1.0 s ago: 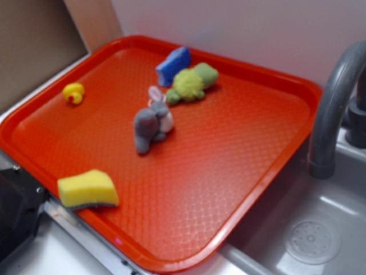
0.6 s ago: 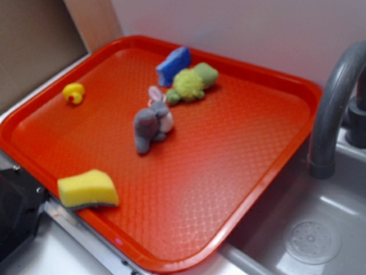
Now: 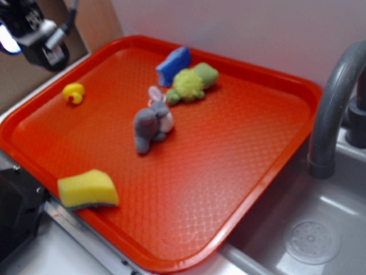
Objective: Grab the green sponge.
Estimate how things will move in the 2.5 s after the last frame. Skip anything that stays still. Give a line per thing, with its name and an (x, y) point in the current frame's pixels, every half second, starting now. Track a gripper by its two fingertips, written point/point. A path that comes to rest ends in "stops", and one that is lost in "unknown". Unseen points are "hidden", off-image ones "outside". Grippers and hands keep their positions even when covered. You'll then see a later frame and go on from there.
yellow and green sponge: (88, 190) (88, 190) (88, 190) (87, 186) (84, 179) (89, 136)
black robot gripper: (43, 66)/(16, 49) (67, 146)/(44, 118) (87, 200)/(69, 168) (89, 208)/(77, 178) (86, 201)/(80, 181) (89, 154)/(83, 136)

